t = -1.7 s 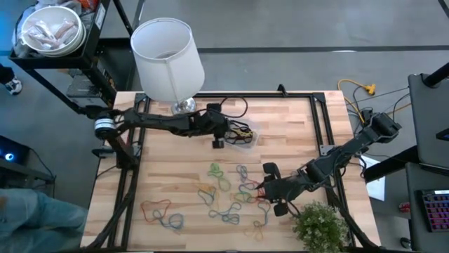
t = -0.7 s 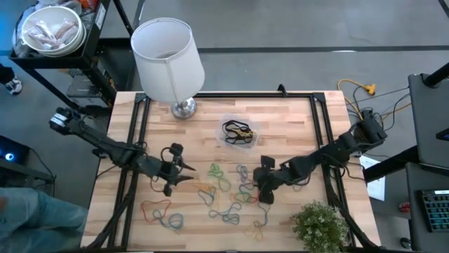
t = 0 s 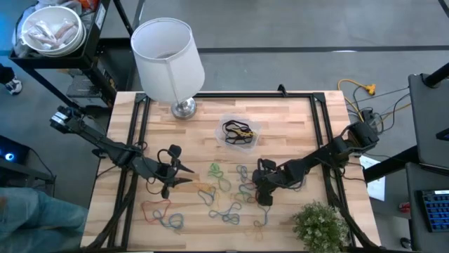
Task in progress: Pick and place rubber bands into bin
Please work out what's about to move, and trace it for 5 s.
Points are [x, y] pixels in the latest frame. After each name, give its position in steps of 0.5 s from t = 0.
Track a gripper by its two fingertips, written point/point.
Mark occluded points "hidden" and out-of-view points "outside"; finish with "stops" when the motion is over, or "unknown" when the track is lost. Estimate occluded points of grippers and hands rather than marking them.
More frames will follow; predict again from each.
red rubber band: hidden hidden hidden [258, 199] [257, 194] [256, 190] [237, 134] [237, 132] stops
robot's left gripper: [194, 173]/[192, 179] [194, 173]/[193, 179] [194, 173]/[193, 179] [194, 173]/[193, 179] [194, 173]/[193, 179] [194, 173]/[193, 179] [194, 173]/[193, 179] [194, 173]/[193, 179] [194, 173]/[192, 179] [187, 174]/[185, 180] [177, 188]/[175, 194]
robot's right gripper: [256, 187]/[257, 182] [258, 184]/[259, 181] [258, 181]/[258, 181] [250, 181]/[250, 181] [254, 168]/[254, 168] [248, 140]/[248, 140] [238, 123]/[238, 123] [242, 124]/[242, 124] [240, 129]/[242, 124] [237, 152]/[237, 145] [241, 184]/[240, 178]

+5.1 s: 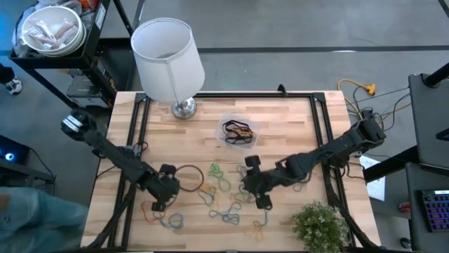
red rubber band: [156, 210] [156, 210] [156, 210] [156, 210] hidden hidden [234, 133] [237, 132] stops
robot's left gripper: [175, 191]/[174, 197] [171, 199]/[169, 205] [168, 198]/[167, 203] [167, 202]/[167, 202] [185, 188]/[185, 188] [201, 169]/[201, 169] [220, 140]/[220, 140] [234, 116]/[234, 116] [237, 115]/[237, 115] [236, 120]/[236, 121] [234, 115]/[234, 121]
robot's right gripper: [242, 188]/[241, 182] [243, 192]/[241, 187] [242, 192]/[241, 188] [242, 192]/[241, 188] [242, 191]/[242, 188] [244, 191]/[243, 188] [254, 180]/[253, 177] [260, 172]/[260, 169] stops

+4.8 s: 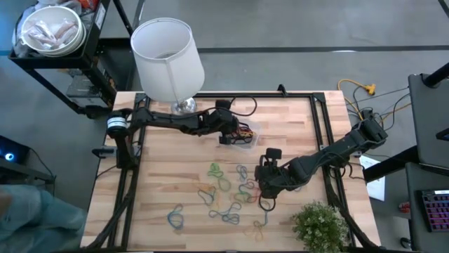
gray rubber band: [242, 173] [242, 173] [242, 173] [242, 173] [242, 173] [242, 173] [242, 173] [241, 174] [236, 174] [227, 155] [227, 138]
robot's left gripper: [235, 117]/[235, 121] [226, 121]/[226, 127] [206, 155]/[205, 162] [194, 166]/[192, 173] stops
robot's right gripper: [260, 172]/[260, 169] [257, 174]/[257, 171] [249, 183]/[249, 181] [242, 180]/[242, 177] [241, 184]/[241, 177] [242, 182]/[242, 175] [243, 179]/[243, 177] [242, 181]/[242, 181] [236, 172]/[236, 172] [231, 150]/[231, 150] [235, 128]/[235, 128]

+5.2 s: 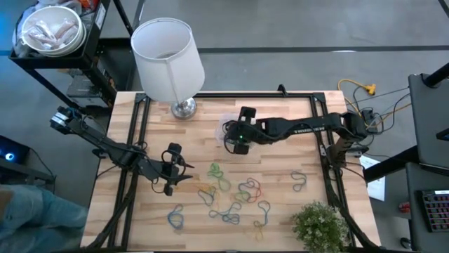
robot's left gripper: [194, 168]/[193, 175] [194, 168]/[193, 175] [194, 168]/[192, 175] [188, 182]/[186, 189] [184, 199]/[182, 206] [181, 203]/[179, 210] [181, 200]/[179, 207] [178, 204]/[177, 206] [180, 201]/[180, 201] [191, 191]/[191, 191] [195, 182]/[195, 182]
robot's right gripper: [235, 128]/[235, 128] [240, 131]/[240, 131] [239, 136]/[241, 130] [238, 165]/[238, 159] [242, 186]/[240, 181] [242, 192]/[241, 188] [242, 193]/[241, 189] [243, 196]/[242, 193] stops

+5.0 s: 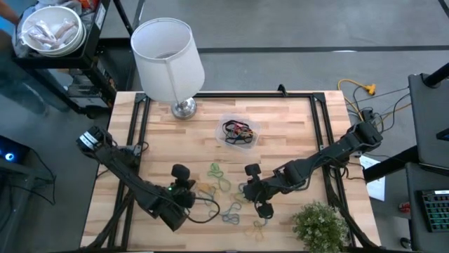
blue rubber band: hidden hidden [227, 148] [232, 137] [235, 131] stops
robot's left gripper: [195, 182]/[195, 182] [199, 163]/[199, 163] [222, 138]/[222, 138] [232, 116]/[232, 116] [232, 115]/[232, 115] [232, 115]/[232, 120] [227, 122]/[227, 129] [211, 167]/[209, 174] [195, 196]/[192, 203] stops

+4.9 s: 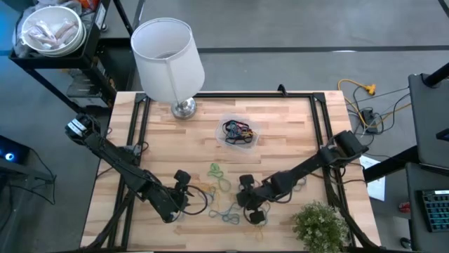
robot's right gripper: [240, 204]/[239, 201] [241, 204]/[240, 201] [241, 202]/[241, 199] [242, 201]/[241, 198] [241, 198]/[241, 198] [242, 196]/[242, 196] [245, 195]/[245, 191] [251, 192]/[251, 187] [256, 186]/[256, 182] stops

